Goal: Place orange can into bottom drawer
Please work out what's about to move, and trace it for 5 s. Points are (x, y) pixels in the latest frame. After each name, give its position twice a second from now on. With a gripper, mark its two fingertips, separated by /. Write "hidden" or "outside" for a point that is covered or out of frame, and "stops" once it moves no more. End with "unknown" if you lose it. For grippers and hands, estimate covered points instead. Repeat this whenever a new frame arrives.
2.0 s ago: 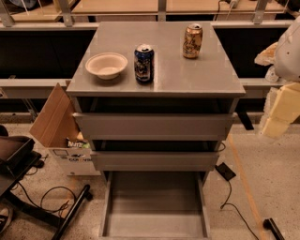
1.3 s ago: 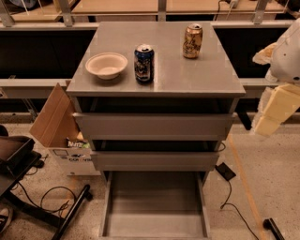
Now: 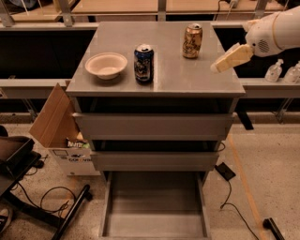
orange can: (193, 41) (193, 41) (193, 41) (193, 41) (193, 41) (193, 41) (189, 40) (187, 39) (190, 36) (197, 35) (203, 34)
robot gripper: (212, 69)/(243, 25) (212, 63)/(247, 31) (204, 60)/(240, 31) (194, 54)/(229, 30) (181, 47)/(214, 29) (172, 47)/(203, 29) (167, 45)/(193, 29) (174, 40)/(184, 31) (180, 37)/(187, 30) (185, 36)/(193, 28) (191, 36)/(199, 27)

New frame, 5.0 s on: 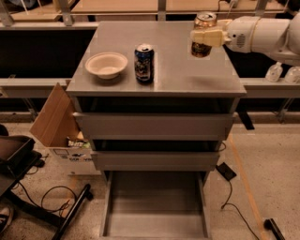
orange can: (203, 34) (208, 50) (212, 66) (210, 88) (213, 123) (205, 148) (198, 165) (191, 171) (170, 189) (158, 197) (146, 205)
robot gripper: (191, 36)/(199, 27) (195, 52)/(202, 42) (199, 69)/(206, 57) (199, 92)/(205, 79) (202, 131)/(208, 115) (197, 156)/(202, 140) (191, 173)/(196, 158) (184, 179)/(189, 164) (163, 197)/(167, 181) (151, 204)/(155, 189) (140, 212)/(143, 197)

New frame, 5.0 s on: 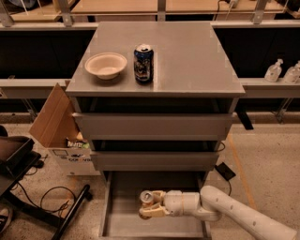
orange can: (146, 205) (144, 203) (137, 196) (136, 193) (135, 197) (134, 201) (134, 200) (134, 201) (134, 203) stops
robot gripper: (140, 212)/(143, 197) (137, 210)/(141, 195) (130, 203)/(134, 189) (130, 199)/(134, 187) (129, 202)/(133, 191) (128, 205)/(132, 194) (127, 205)/(132, 194) (127, 206)/(131, 193) (126, 209)/(132, 189) (129, 218)/(138, 183) (137, 222)/(144, 186)

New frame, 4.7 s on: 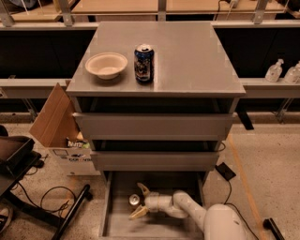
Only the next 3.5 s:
robot gripper: (129, 218)/(138, 183) (141, 224)/(147, 187) (154, 231)/(158, 191) (166, 234)/(171, 191) (174, 229)/(182, 183) (175, 223)/(185, 174) (180, 223)/(192, 173) (186, 222)/(200, 173)

